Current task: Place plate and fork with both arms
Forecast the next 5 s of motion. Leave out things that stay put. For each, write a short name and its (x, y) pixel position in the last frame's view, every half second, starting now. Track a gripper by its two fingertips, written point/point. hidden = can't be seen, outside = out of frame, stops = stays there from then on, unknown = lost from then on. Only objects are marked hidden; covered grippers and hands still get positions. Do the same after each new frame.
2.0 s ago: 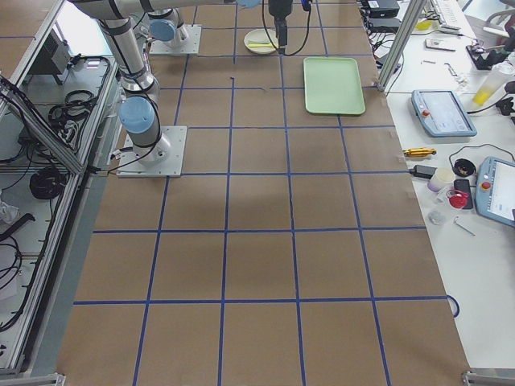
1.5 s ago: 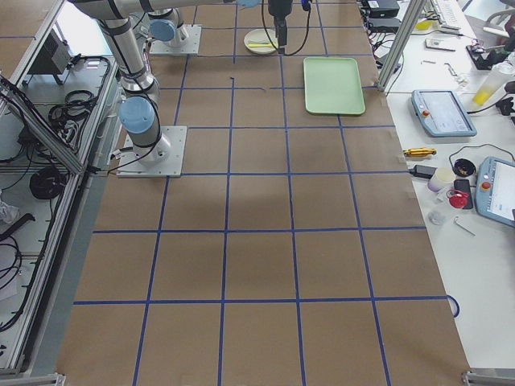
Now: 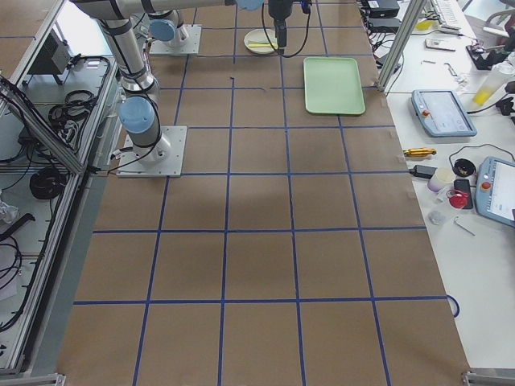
robot's left gripper: outside outside outside outside outside outside/(271, 5) (268, 15)/(268, 23) (264, 25)/(264, 31) (262, 28)/(262, 33) stops

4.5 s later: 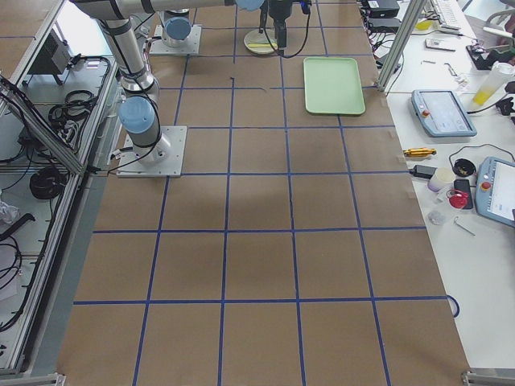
white round plate: (262, 41) (264, 42) (265, 43) (273, 41) (282, 38) (299, 48) (317, 59) (331, 68) (332, 73) (333, 78) (333, 80)
yellow plastic fork: (262, 43) (263, 45) (264, 47) (272, 45) (282, 42) (298, 52) (315, 63) (329, 73) (330, 78) (331, 82) (332, 84)
pale green spoon: (261, 40) (262, 42) (263, 43) (271, 41) (280, 38) (296, 48) (313, 59) (327, 68) (328, 73) (329, 77) (329, 80)
robot's left gripper: (260, 29)/(260, 33) (260, 31)/(260, 31) (264, 32)/(264, 33) (270, 30)/(270, 30) (279, 29)/(279, 29) (297, 35)/(297, 36) (316, 46)/(317, 46) (324, 59)/(325, 59) (325, 66)/(325, 66) (326, 68)/(326, 68) (328, 67)/(329, 68)

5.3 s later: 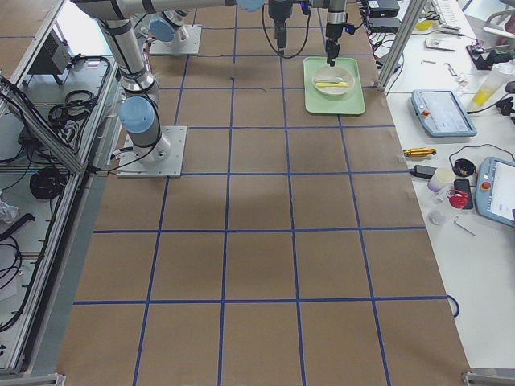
robot's left gripper: (328, 63)/(331, 65) (313, 42)/(317, 50) (297, 13)/(300, 23) outside outside outside stops
robot's right gripper: (278, 40)/(281, 55) (278, 40)/(281, 55) (278, 40)/(281, 55) (278, 40)/(281, 55) (278, 41)/(281, 56) (278, 40)/(281, 56) (278, 40)/(281, 55) (279, 41)/(282, 56) (295, 49)/(299, 63) (319, 58)/(322, 72) (328, 64)/(329, 77)

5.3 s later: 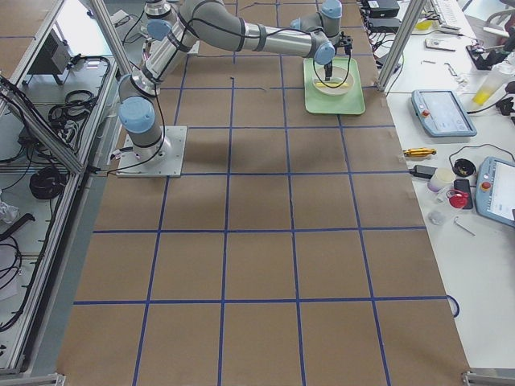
robot's right gripper: (326, 69)/(327, 80) (324, 78)/(325, 83) (326, 79)/(327, 84) (325, 81)/(326, 86) (325, 82)/(325, 87) (325, 81)/(326, 87) (325, 83)/(325, 88) (325, 85)/(325, 89) (325, 86)/(325, 88) (325, 84)/(325, 88) (326, 81)/(326, 88)

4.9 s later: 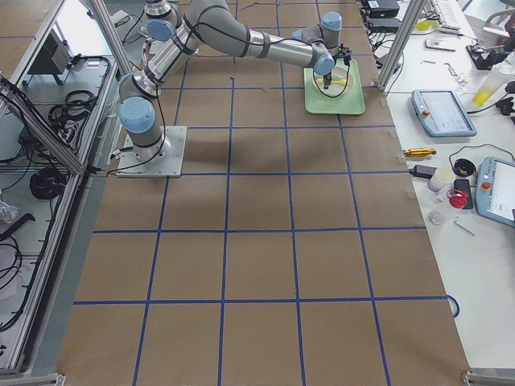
yellow plastic fork: (332, 81) (332, 81) (332, 81) (331, 83) (331, 83) (331, 84) (333, 85) (337, 85) (337, 90) (336, 97) (335, 104)
robot's right gripper: (325, 81)/(326, 89) (327, 79)/(327, 87) (326, 77)/(326, 88) (325, 80)/(324, 90) (324, 81)/(324, 90) (323, 85)/(323, 89) (325, 82)/(325, 87) (329, 80)/(330, 84) (328, 97)/(329, 101) (325, 102)/(326, 107) (325, 89)/(328, 102)

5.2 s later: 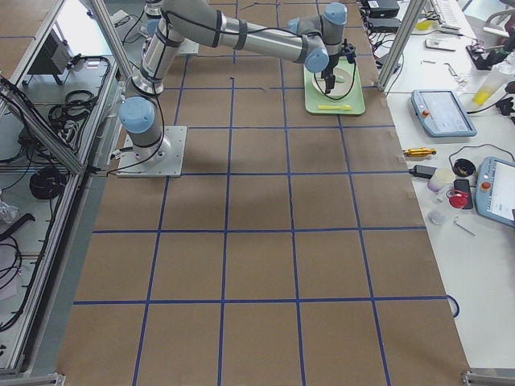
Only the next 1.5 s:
robot's right gripper: (324, 79)/(327, 93) (303, 58)/(306, 72) (281, 53)/(283, 67) (267, 43)/(269, 58)

